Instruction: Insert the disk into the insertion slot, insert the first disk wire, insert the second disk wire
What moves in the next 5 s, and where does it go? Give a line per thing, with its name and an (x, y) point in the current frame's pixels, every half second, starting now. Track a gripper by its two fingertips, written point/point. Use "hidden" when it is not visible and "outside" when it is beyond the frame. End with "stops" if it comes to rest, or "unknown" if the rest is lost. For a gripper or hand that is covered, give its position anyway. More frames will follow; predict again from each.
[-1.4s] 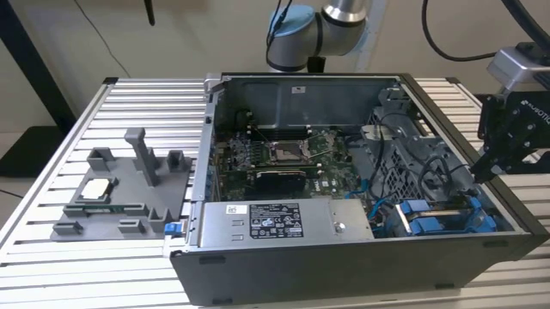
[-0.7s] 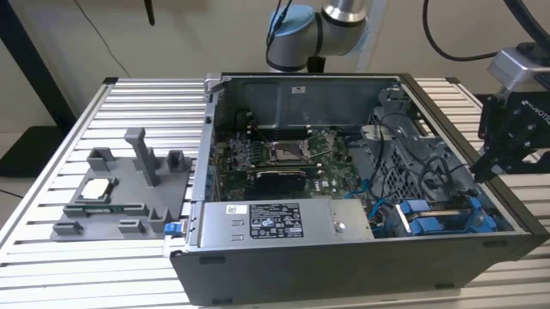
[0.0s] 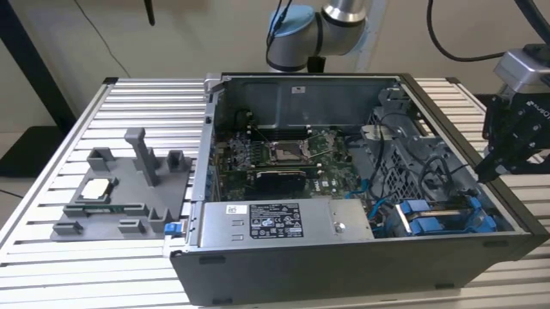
black disk wire: (451, 172) (451, 172) (450, 173) (452, 171) (453, 170) (452, 167) (451, 166) (447, 164) (442, 161) (437, 160) (434, 161)
gripper: (482, 173)/(485, 177) (480, 176)/(483, 180) (479, 178)/(482, 182) (482, 174)/(484, 178) (486, 168)/(489, 172) (486, 164)/(488, 168) (482, 163)/(485, 167) (478, 161)/(481, 165) (471, 160)/(474, 163) (463, 158)/(465, 162) (453, 157)/(455, 161)

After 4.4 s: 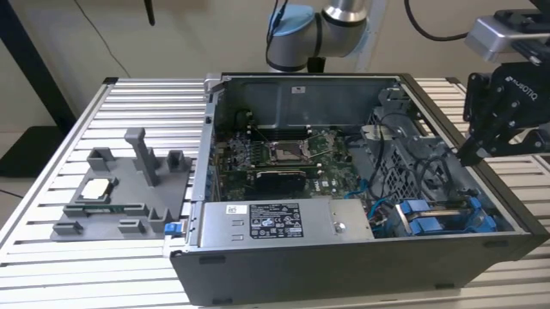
black disk wire: (437, 160) (435, 161) (432, 162) (429, 163) (427, 164) stops
gripper: (464, 158)/(467, 162) (455, 157)/(458, 161) (445, 157)/(447, 161) (440, 157)/(442, 161) (440, 158)/(442, 161) (438, 161)/(440, 165) (435, 168)/(437, 172) (432, 171)/(434, 175) (429, 175)/(432, 179) (431, 182)/(434, 186) (435, 188)/(437, 192)

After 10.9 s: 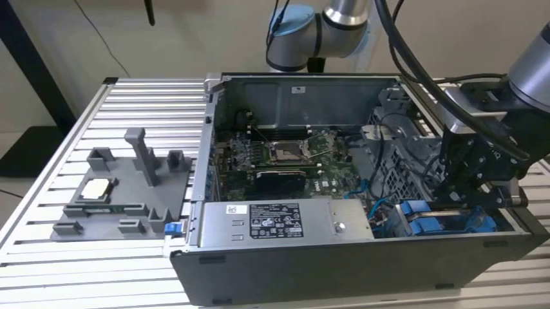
gripper: (441, 197)/(443, 201) (439, 194)/(444, 203) (439, 194)/(444, 203) (440, 193)/(445, 202) (442, 190)/(447, 199) (443, 189)/(448, 198) (443, 189)/(448, 198) (443, 189)/(448, 198) (442, 186)/(447, 195) (441, 183)/(445, 192) (440, 182)/(442, 185)

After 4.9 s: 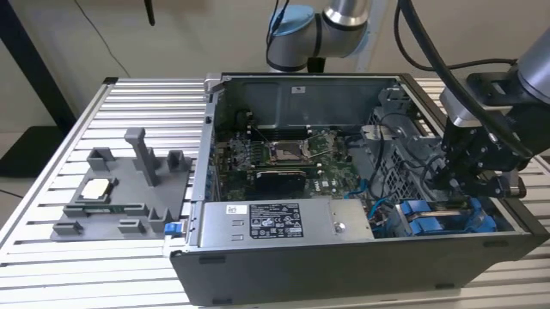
gripper: (440, 182)/(442, 186) (441, 183)/(443, 187) (448, 188)/(450, 192) (450, 194)/(452, 198) (449, 196)/(451, 199) (449, 196)/(451, 200) (449, 196)/(452, 200) (449, 197)/(451, 200) (449, 198)/(451, 201) (446, 198)/(448, 202) (441, 187)/(445, 196)

